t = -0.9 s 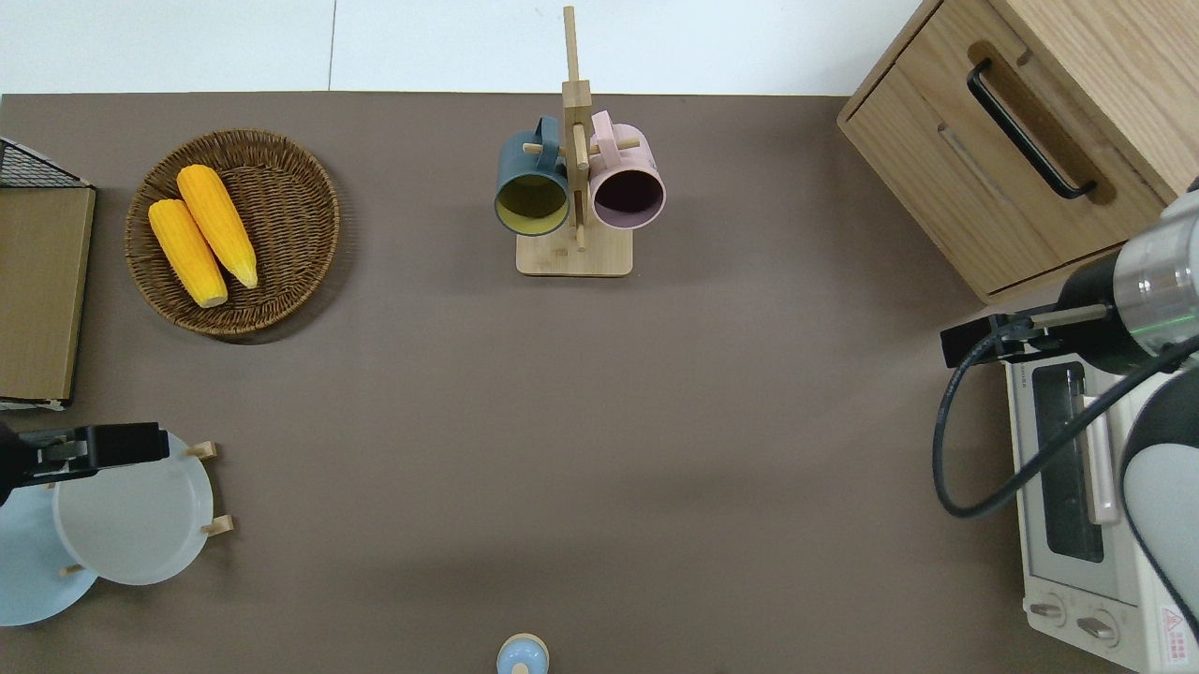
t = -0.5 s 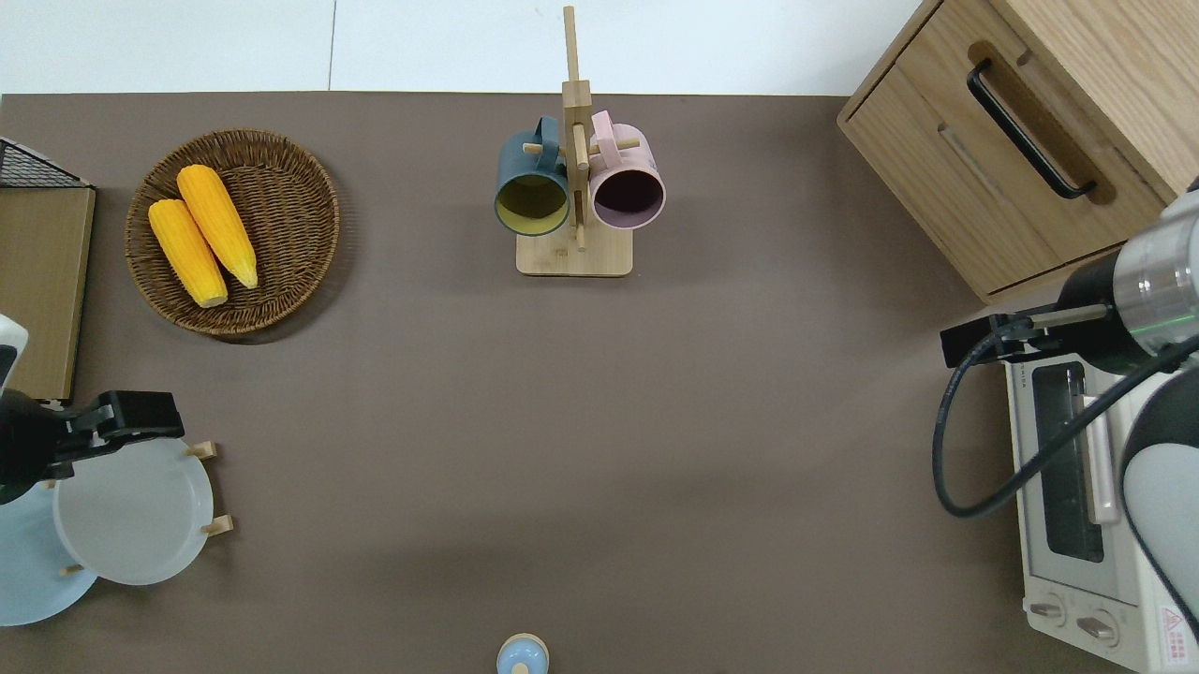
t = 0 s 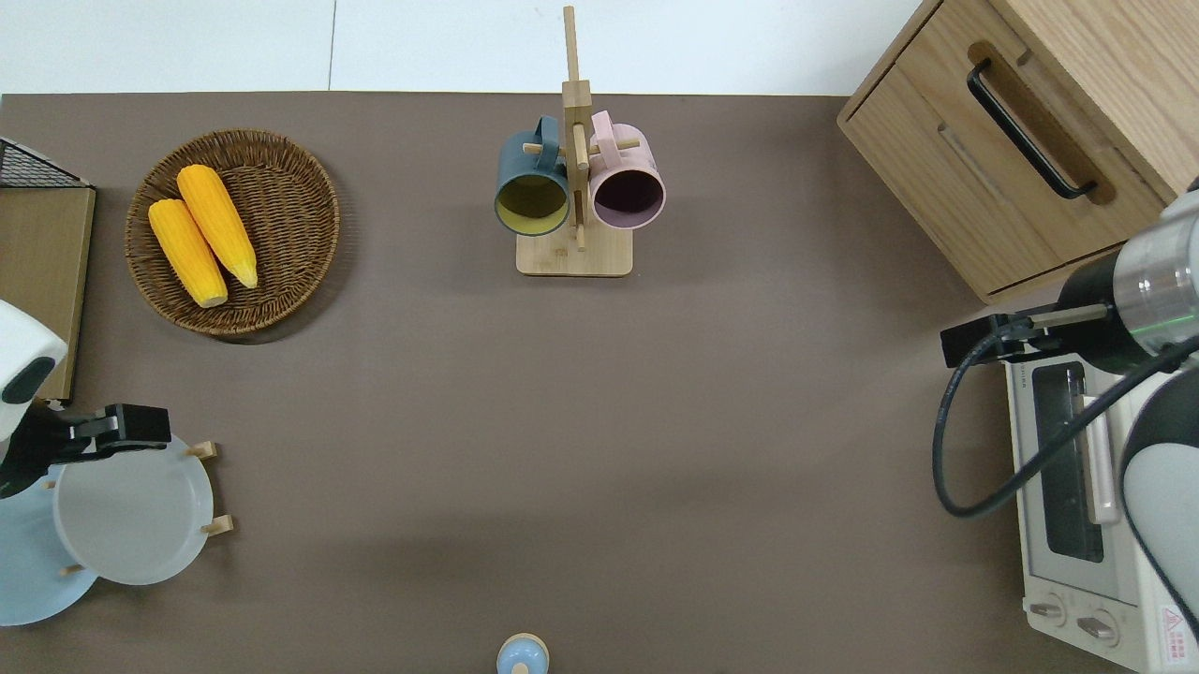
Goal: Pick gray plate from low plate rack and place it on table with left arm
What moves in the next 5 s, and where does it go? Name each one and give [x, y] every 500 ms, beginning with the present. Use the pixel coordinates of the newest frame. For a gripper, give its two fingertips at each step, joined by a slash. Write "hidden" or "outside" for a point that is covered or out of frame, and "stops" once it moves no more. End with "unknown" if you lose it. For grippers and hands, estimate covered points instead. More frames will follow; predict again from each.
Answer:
gray plate: [133, 505] [133, 505] [133, 505] [135, 504] [135, 504] [129, 502] [94, 509] [205, 501] [306, 489] [335, 452] [358, 451]
robot's left gripper: [158, 441]/[47, 465] [155, 474]/[46, 489] [136, 501]/[31, 508] [115, 513]/[12, 519] [75, 516]/[36, 519] [62, 512]/[53, 513] [17, 519]/[7, 520] [121, 505]/[113, 506] [250, 501]/[243, 502] [277, 460]/[271, 462] [297, 469]/[291, 471]

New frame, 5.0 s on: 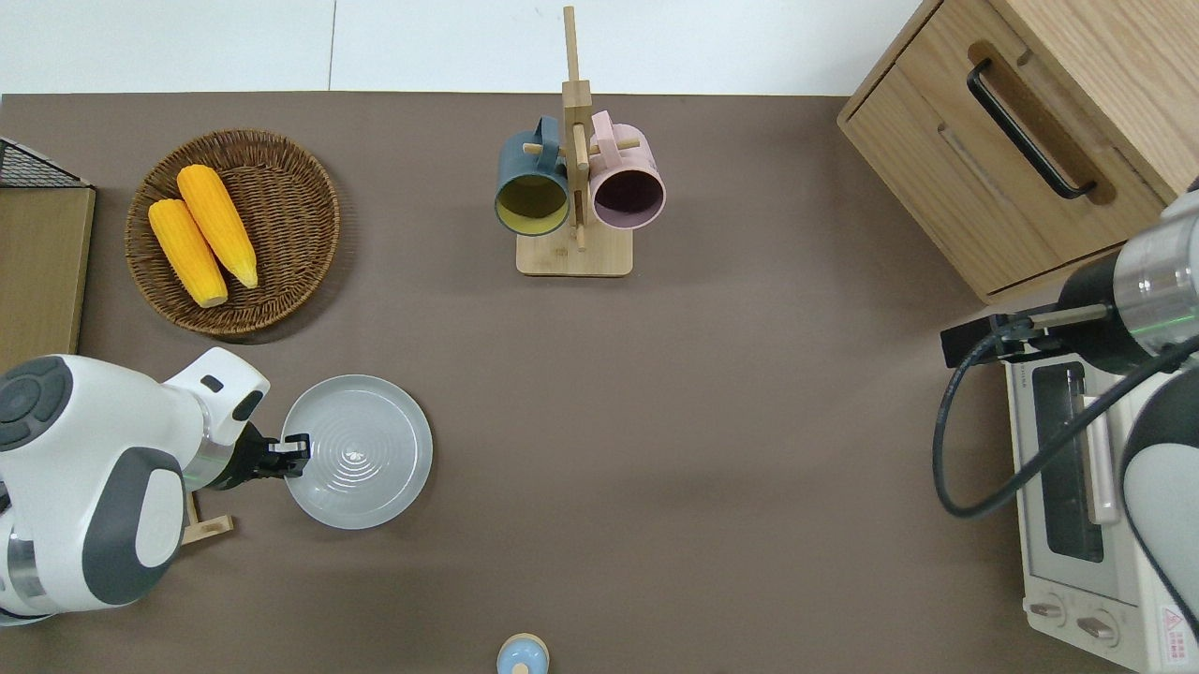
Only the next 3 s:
gray plate: [358, 451] [377, 490] stops
robot's left gripper: [297, 469]/[291, 471] [319, 516]/[306, 519] [335, 482]/[266, 500] [284, 413]/[204, 436] [190, 396]/[99, 430] [173, 392]/[79, 427] [167, 420]/[58, 436]

